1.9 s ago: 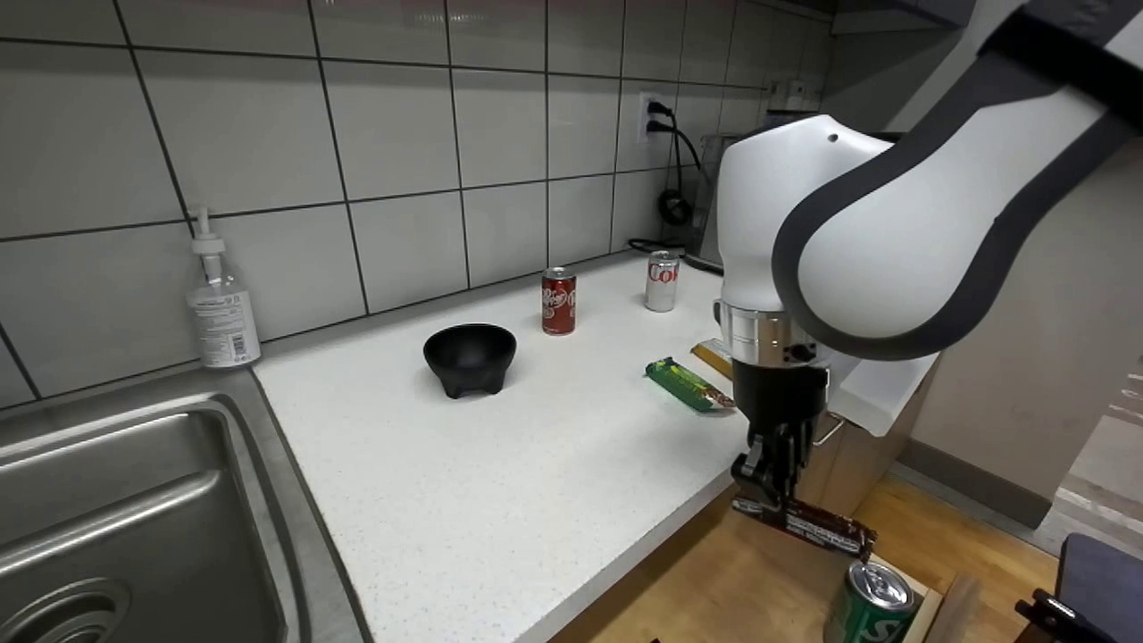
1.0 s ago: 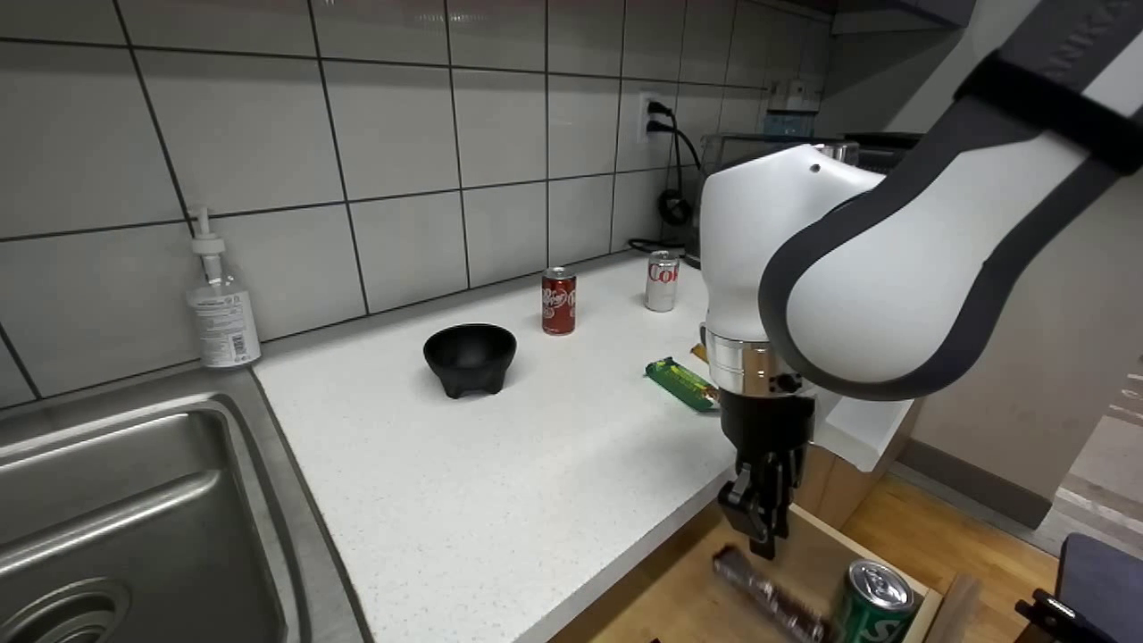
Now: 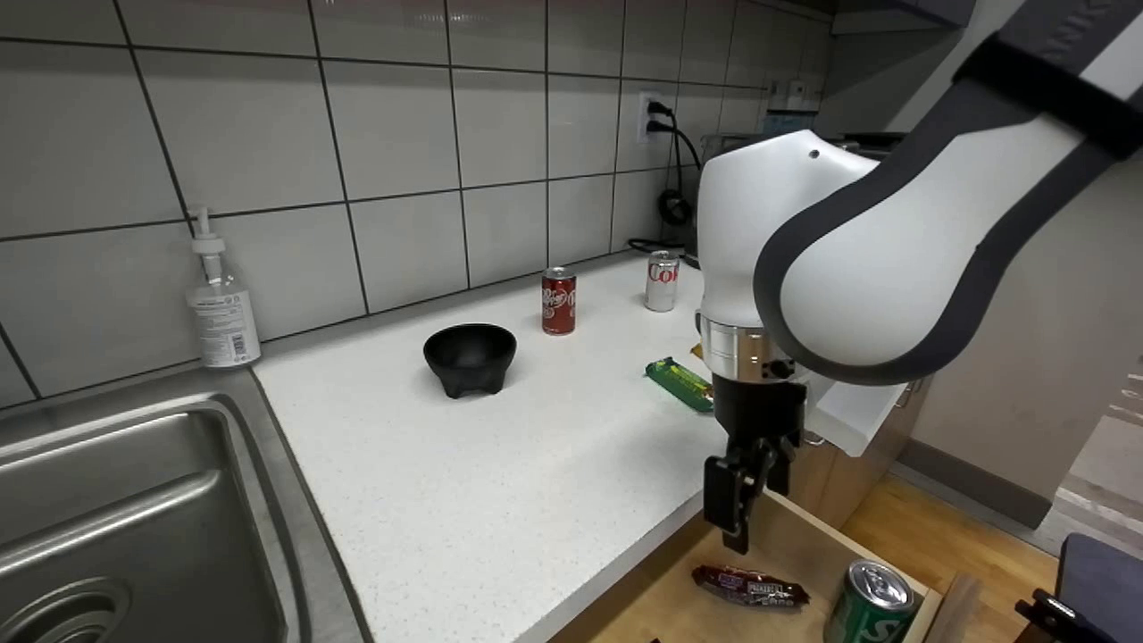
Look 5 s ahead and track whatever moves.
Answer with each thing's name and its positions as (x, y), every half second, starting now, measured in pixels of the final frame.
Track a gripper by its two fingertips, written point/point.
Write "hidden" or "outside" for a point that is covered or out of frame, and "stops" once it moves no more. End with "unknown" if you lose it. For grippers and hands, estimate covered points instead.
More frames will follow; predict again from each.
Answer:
gripper: (774, 491)/(739, 546) (752, 453)/(714, 500) (731, 413)/(693, 454) (721, 384)/(686, 421) (716, 373)/(683, 410) (714, 361)/(689, 400) (729, 354)/(703, 388) (730, 354)/(704, 384) (703, 360)/(674, 387) (696, 360)/(663, 383) (697, 367)/(665, 390)

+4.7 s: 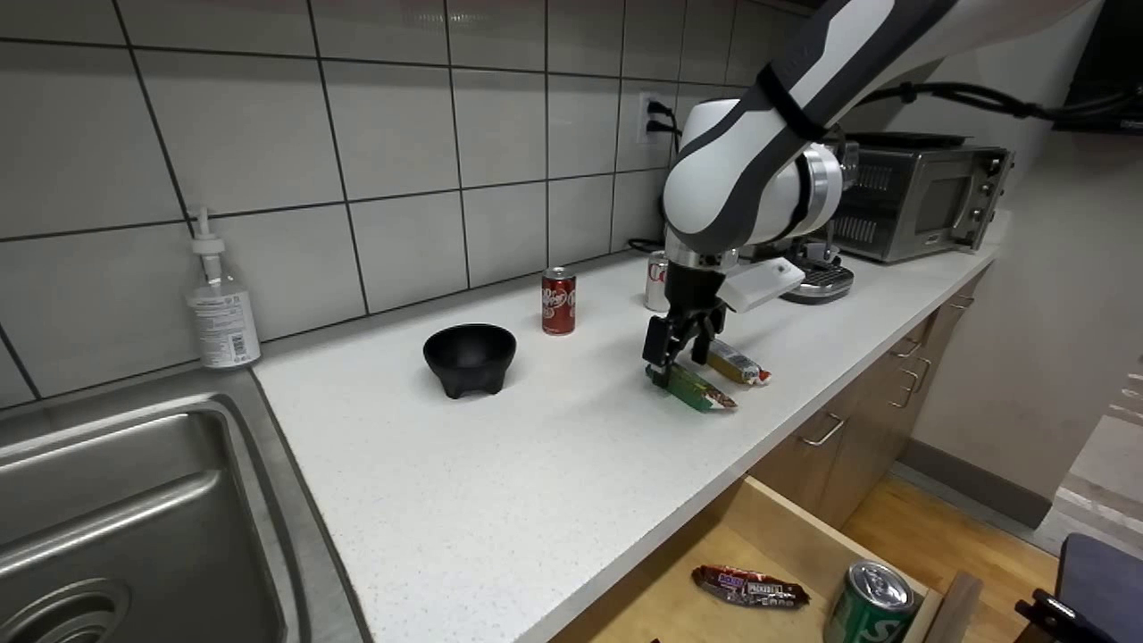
green snack bar: (689, 386) (689, 387) (689, 388) (686, 388) (692, 395) (705, 416) (734, 456) (769, 487) (804, 518) (818, 542) (763, 622)
gripper: (697, 363)/(664, 386) (694, 373)/(668, 392) (687, 381)/(673, 391) (682, 381)/(668, 391) (688, 387)/(674, 398) (701, 407)/(687, 421) (726, 440)/(709, 457) (758, 473)/(738, 491) (793, 503)/(770, 521) (806, 511)/(782, 530) (818, 492)/(767, 533)

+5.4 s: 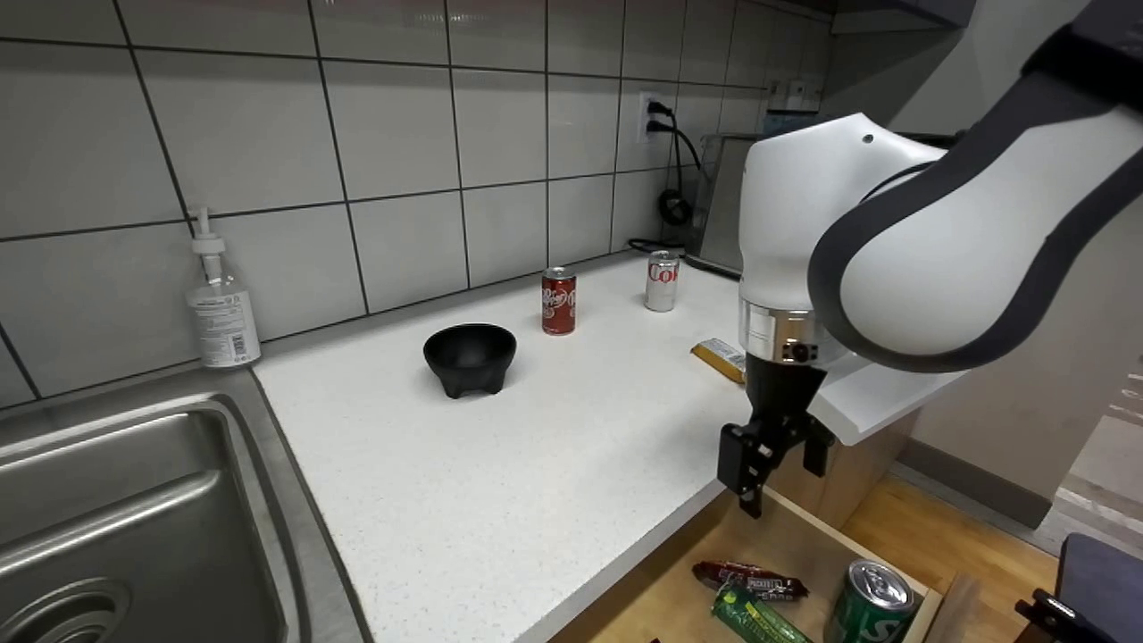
gripper: (809, 471)/(754, 511) (801, 433)/(746, 465) (792, 382)/(740, 406) (785, 355)/(737, 376) (770, 349)/(726, 367) (757, 350)/(716, 366) (752, 350)/(711, 366) (745, 357)/(718, 368) (739, 357)/(721, 365) (733, 352)/(715, 359) (727, 343)/(709, 350)

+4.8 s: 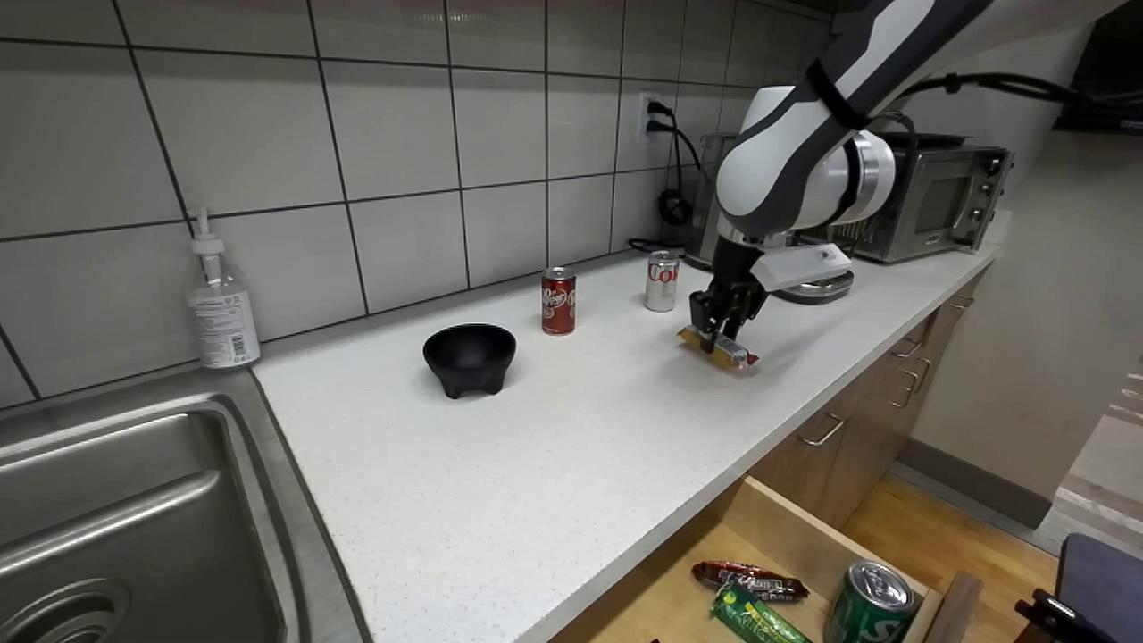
yellow snack bar: (718, 348) (723, 355) (730, 379) (735, 407) (729, 445) (720, 472) (716, 484) (731, 497) (755, 511) (783, 528) (800, 540)
gripper: (727, 344)/(709, 350) (731, 350)/(713, 357) (740, 372)/(720, 381) (745, 398)/(724, 409) (737, 433)/(715, 447) (728, 457)/(705, 474) (723, 466)/(701, 485) (737, 480)/(715, 500) (761, 494)/(739, 515) (787, 510)/(765, 531) (804, 528)/(781, 549)

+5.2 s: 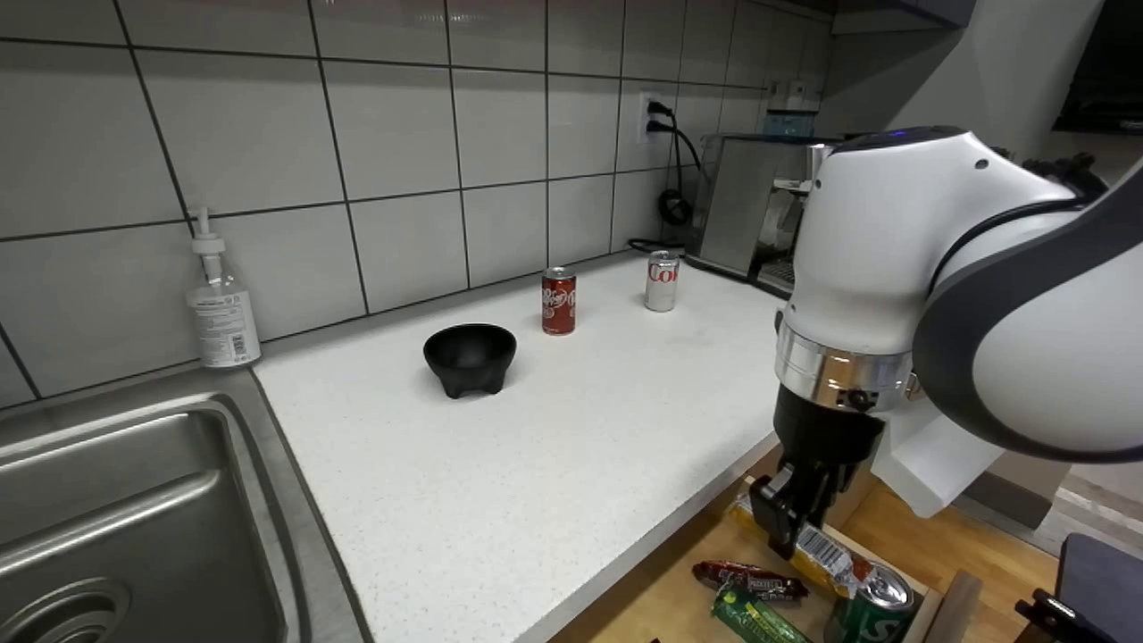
yellow snack bar: (804, 543) (743, 605) (707, 641) stops
gripper: (804, 528)/(781, 550) (814, 514)/(771, 555) (812, 513)/(766, 567) (856, 554)/(823, 622) (898, 574)/outside (924, 609)/outside (946, 633)/outside outside outside outside outside

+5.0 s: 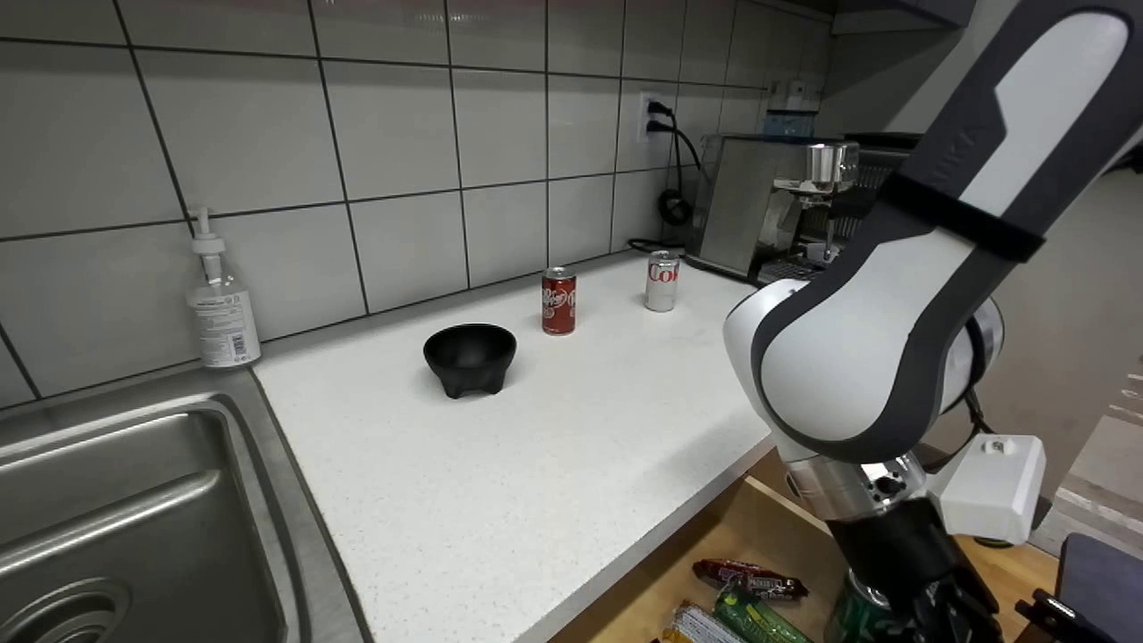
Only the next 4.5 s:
brown candy bar: (750, 581) (750, 581) (750, 581) (737, 570) (724, 559) (710, 547) (680, 522) hidden hidden hidden
green snack bar: (763, 623) (763, 623) (763, 623) (749, 612) (735, 601) (719, 589) (689, 564) (671, 551) hidden hidden
yellow snack bar: (707, 641) (707, 641) (707, 641) (699, 634) (691, 625) (682, 613) (657, 588) (641, 574) hidden hidden
wooden drawer: (768, 598) (768, 598) (768, 598) (749, 595) (730, 591) (710, 587) (675, 577) (653, 572) (640, 567) (627, 563)
gripper: outside outside outside outside outside outside (831, 625)/outside (802, 604)/outside (773, 583)/(730, 630) (748, 566)/(705, 608)

